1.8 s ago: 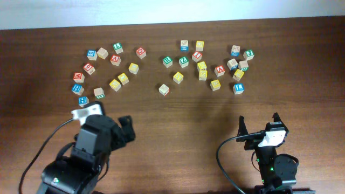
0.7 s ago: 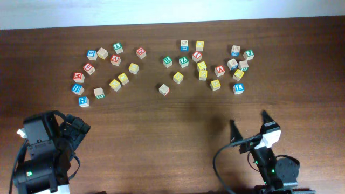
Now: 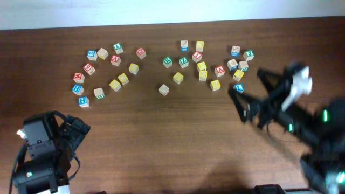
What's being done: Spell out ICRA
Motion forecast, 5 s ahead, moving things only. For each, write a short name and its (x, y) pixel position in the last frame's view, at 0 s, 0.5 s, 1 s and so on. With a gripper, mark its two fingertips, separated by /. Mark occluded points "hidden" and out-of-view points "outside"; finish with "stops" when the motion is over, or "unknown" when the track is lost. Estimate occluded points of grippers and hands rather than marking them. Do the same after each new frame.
red letter I block: (197, 57) (197, 57) (197, 57) (197, 57) (197, 57) hidden hidden hidden hidden (181, 71) (171, 88)
plain-topped wooden block with red side: (164, 89) (164, 89) (161, 88) (158, 85) (157, 84) (157, 84) (157, 84) (157, 84) (157, 84) (157, 84) hidden
robot's right gripper: (230, 89)/(253, 74) (182, 51)/(190, 50) (170, 95)/(170, 95) (169, 65)/(169, 65) (190, 38)/(203, 44) (190, 48)/(200, 53) (189, 50)/(199, 55) (192, 56)/(197, 58) (192, 55)/(193, 56) (180, 73)/(182, 73) (161, 96)/(162, 96)

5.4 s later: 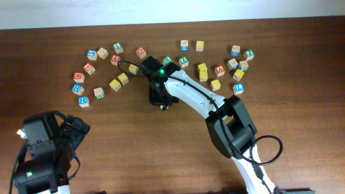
robot's left gripper: (60, 149)/(79, 122) (60, 149)/(79, 122) (60, 149)/(79, 122) (60, 149)/(79, 122) (86, 138)/(107, 120) (90, 133)/(112, 117) (62, 122)/(85, 103) (65, 121)/(87, 102) stops
robot's right gripper: (162, 103)/(163, 103) (159, 100)/(165, 101) (159, 81)/(179, 81) (188, 82)/(216, 84) (210, 60)/(243, 60) (195, 65)/(222, 63) (182, 67)/(208, 68) (183, 65)/(206, 68) (216, 65)/(240, 73) (192, 62)/(216, 67) (180, 63)/(204, 67)

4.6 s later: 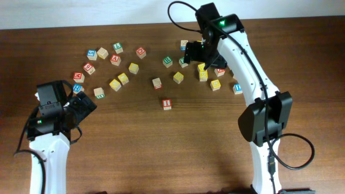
yellow letter C block: (134, 68) (134, 68) (134, 68) (134, 68) (134, 68) (134, 68) (134, 68) (134, 68) hidden hidden (178, 84)
robot's left gripper: (66, 121)/(88, 102) (68, 123)/(90, 104) (84, 97)/(107, 88) (59, 116)/(80, 95) (63, 120)/(83, 99) stops
robot's right gripper: (188, 62)/(212, 67) (177, 63)/(202, 67) (175, 60)/(200, 64) (141, 51)/(163, 45) (126, 56)/(146, 42) (127, 72)/(138, 60) (128, 73)/(137, 63) (131, 74)/(136, 68) (132, 73)/(135, 70) (159, 60)/(163, 57) (182, 95)/(186, 93)

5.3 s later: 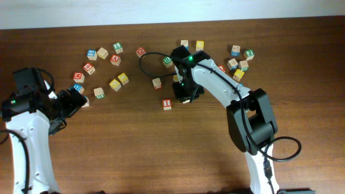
yellow letter C block: (185, 99) (180, 103) (180, 105) (180, 105) (179, 103) stops
robot's left gripper: (63, 122)/(84, 101) (63, 122)/(84, 101) (63, 122)/(84, 101) (63, 122)/(84, 101) (63, 122)/(84, 101) (63, 122)/(84, 101) (63, 122)/(84, 101) (63, 119)/(84, 98) (71, 105)/(92, 87) (71, 105)/(93, 87) (79, 101)/(100, 84)
robot's right gripper: (182, 101)/(186, 100) (174, 104)/(180, 103) (176, 104)/(180, 103) (176, 103)/(177, 103) (174, 101)/(178, 100) (171, 104)/(186, 102) (176, 76)/(189, 77) (188, 48)/(211, 53) (190, 46)/(214, 50) (190, 46)/(214, 51) (192, 55)/(215, 59)

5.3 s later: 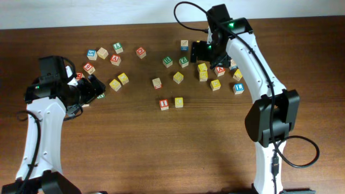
robot's left gripper: (82, 104)/(103, 88) (82, 105)/(103, 88) (81, 104)/(102, 88) (65, 97)/(87, 80) (79, 98)/(102, 86) (68, 90)/(93, 77) (82, 88)/(107, 77) (75, 94)/(102, 82) (78, 101)/(103, 87) (86, 101)/(110, 88) (92, 98)/(115, 86)
robot's right gripper: (192, 61)/(214, 65) (174, 67)/(197, 68) (173, 67)/(196, 68) (174, 68)/(197, 69) (173, 68)/(196, 69) (185, 63)/(209, 66) (164, 69)/(188, 69) (179, 65)/(204, 66) (207, 64)/(223, 65) (218, 66)/(231, 68) (174, 58)/(189, 58)

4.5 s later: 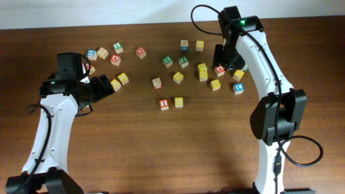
green letter R block: (168, 62) (168, 62) (168, 62) hidden hidden hidden (189, 75) (191, 86) (193, 99) stops
robot's right gripper: (218, 66)/(231, 68) (174, 58)/(189, 58) (157, 54)/(171, 47) (159, 64)/(171, 58) (161, 64)/(168, 60) (165, 66)/(169, 64) (180, 64)/(182, 63) (194, 97)/(196, 97) (191, 99)/(193, 99) (187, 101)/(196, 100) (199, 77)/(212, 80)

